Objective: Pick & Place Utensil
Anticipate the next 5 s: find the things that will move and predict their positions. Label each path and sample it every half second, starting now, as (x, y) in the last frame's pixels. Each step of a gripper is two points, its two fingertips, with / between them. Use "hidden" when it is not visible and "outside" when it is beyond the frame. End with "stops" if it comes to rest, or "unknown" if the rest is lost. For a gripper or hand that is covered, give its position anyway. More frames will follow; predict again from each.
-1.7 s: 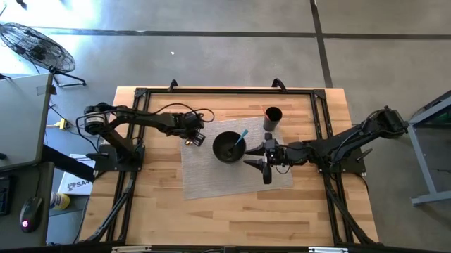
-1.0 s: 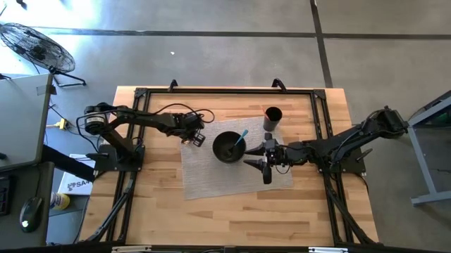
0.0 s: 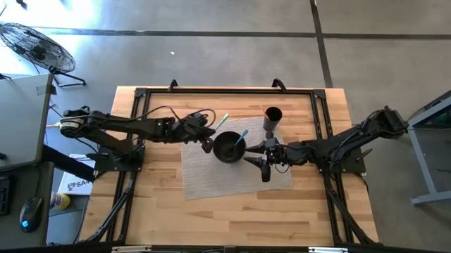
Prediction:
green-handled spoon: (217, 127) (223, 130) (228, 133) (234, 136) (235, 139) stops
robot's left gripper: (215, 131)/(215, 131) (234, 134)/(234, 134) (235, 137)/(235, 137) (233, 138)/(233, 138) (234, 140)/(234, 141) (229, 135)/(232, 139) (194, 135)/(198, 139) (187, 143)/(191, 147) (187, 143)/(191, 147) (188, 138)/(192, 142) (187, 131)/(191, 134)
robot's right gripper: (244, 158)/(245, 151) (244, 159)/(245, 152) (244, 161)/(245, 153) (244, 161)/(245, 153) (244, 161)/(245, 154) (244, 161)/(245, 154) (255, 167)/(257, 160) (267, 159)/(270, 153) stops

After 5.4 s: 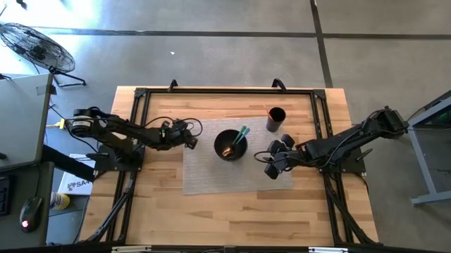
robot's left gripper: (185, 128)/(190, 131) (186, 127)/(190, 130) (185, 126)/(190, 129) (189, 121)/(193, 124) (198, 136)/(200, 141) (200, 151)/(200, 158) (193, 148)/(193, 155) (182, 143)/(182, 150) stops
robot's right gripper: (263, 158)/(266, 152) (263, 158)/(266, 152) (261, 157)/(264, 151) (253, 157)/(256, 150) (249, 157)/(251, 150) (248, 163)/(248, 160) (249, 164)/(249, 164) (266, 153)/(266, 153) (278, 140)/(278, 140) (281, 134)/(281, 134) (285, 133)/(285, 133)

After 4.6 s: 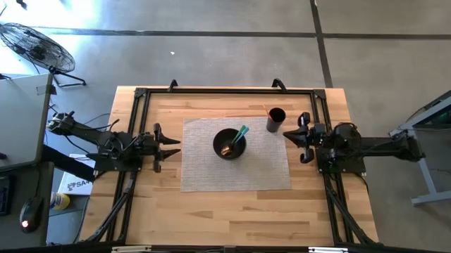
robot's right gripper: (283, 134)/(283, 133) (285, 137)/(285, 137) (281, 141)/(281, 141) stops

